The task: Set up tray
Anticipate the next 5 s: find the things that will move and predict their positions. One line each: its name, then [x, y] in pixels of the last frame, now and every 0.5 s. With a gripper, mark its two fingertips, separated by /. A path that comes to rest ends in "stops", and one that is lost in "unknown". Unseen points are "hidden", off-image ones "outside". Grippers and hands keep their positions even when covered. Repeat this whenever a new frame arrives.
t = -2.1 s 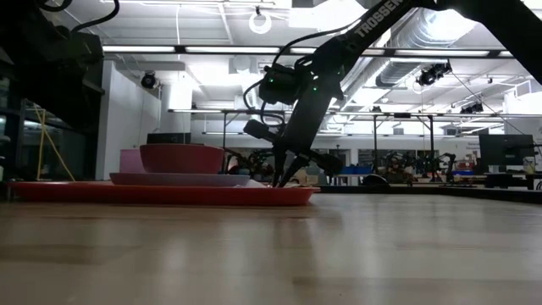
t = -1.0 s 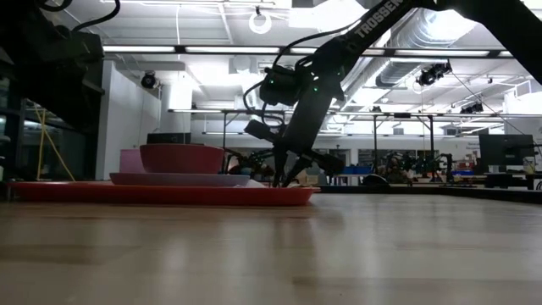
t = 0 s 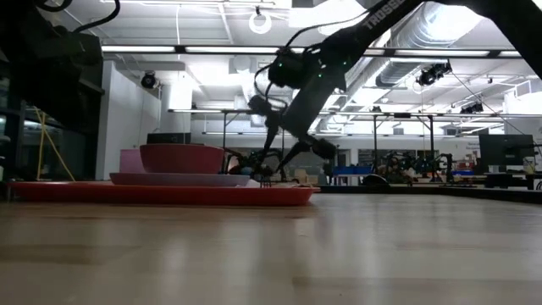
robot's right gripper: [259, 160]/[271, 168] [257, 123]/[267, 132] [251, 147]/[263, 155] [255, 167]/[267, 174] [259, 169]/[270, 176] [255, 165]/[265, 173] [253, 163]/[264, 172] [271, 152]/[282, 156] [274, 150]/[286, 153] [261, 167]/[273, 170] [252, 180]/[263, 182]

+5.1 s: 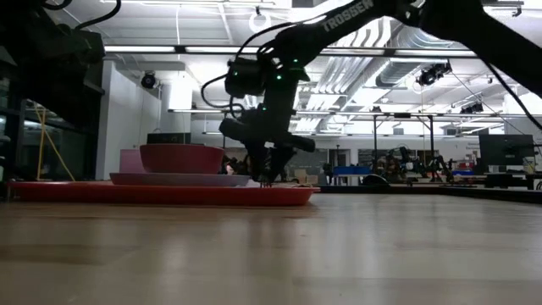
robot's left gripper: [81, 122]/[89, 116] [80, 122]/[89, 116] [80, 123]/[89, 116] [80, 123]/[89, 116] [80, 123]/[89, 116] [81, 122]/[89, 116] [80, 123]/[88, 116] [79, 123]/[88, 116] [77, 124]/[83, 117] [72, 125]/[79, 117] [99, 108]/[106, 96]
robot's right gripper: [256, 182]/[267, 183] [264, 188]/[275, 187] [274, 188]/[284, 186] [269, 180]/[280, 179] [300, 113]/[312, 112] [329, 70]/[343, 72] [362, 33]/[383, 38] outside outside outside outside

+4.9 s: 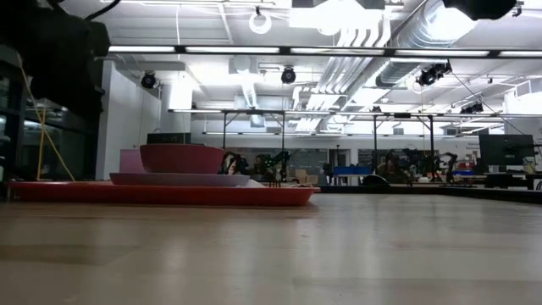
robot's left gripper: [92, 115]/[98, 104] [104, 84]/[108, 68] [102, 71]/[97, 49] [103, 70]/[94, 46] [102, 69]/[91, 45] [101, 69]/[91, 45] [101, 70]/[90, 45] stops

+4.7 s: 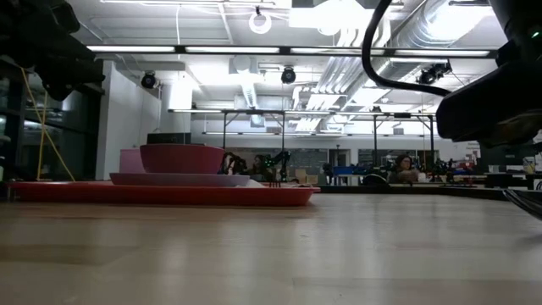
metal spoon: [528, 204] [519, 203] [478, 187] [400, 160] [313, 142] [272, 130] [256, 139] [249, 154] [250, 160] [254, 170] [254, 181]
robot's right gripper: outside outside [519, 201]/[519, 201] [371, 160]/[371, 160] [293, 133]/[293, 133] [279, 122]/[279, 122] [254, 136]/[254, 136] [250, 147]/[250, 147] [248, 153]/[248, 153] [252, 159]/[252, 159] [254, 176]/[254, 176]

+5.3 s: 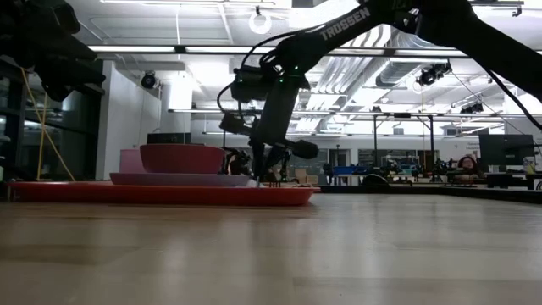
robot's left gripper: [100, 74]/[90, 50] [100, 74]/[90, 50] [100, 74]/[90, 50] [100, 74]/[90, 50] [98, 73]/[87, 48] [98, 72]/[87, 48] [96, 71]/[84, 46] [95, 69]/[81, 43] stops
robot's right gripper: [255, 181]/[255, 181] [255, 186]/[255, 186] [256, 186]/[256, 186] [257, 186]/[257, 186] [255, 185]/[257, 186] [249, 183]/[263, 188] [251, 176]/[265, 181] [297, 128]/[310, 131] [341, 60]/[355, 63] [359, 29]/[375, 35] [499, 50]/[524, 46]

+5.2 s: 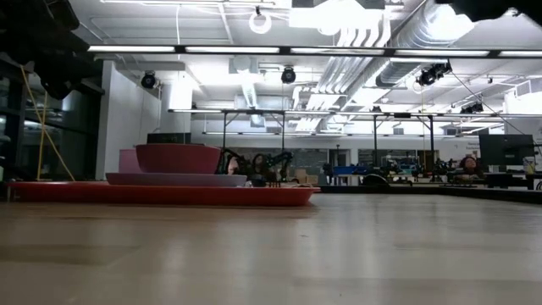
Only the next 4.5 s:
knife with cream handle: hidden hidden hidden hidden hidden hidden hidden [534, 213] [506, 199] [426, 157]
robot's right gripper: outside outside outside outside outside outside outside outside [535, 211]/[538, 211] [398, 151]/[400, 152]

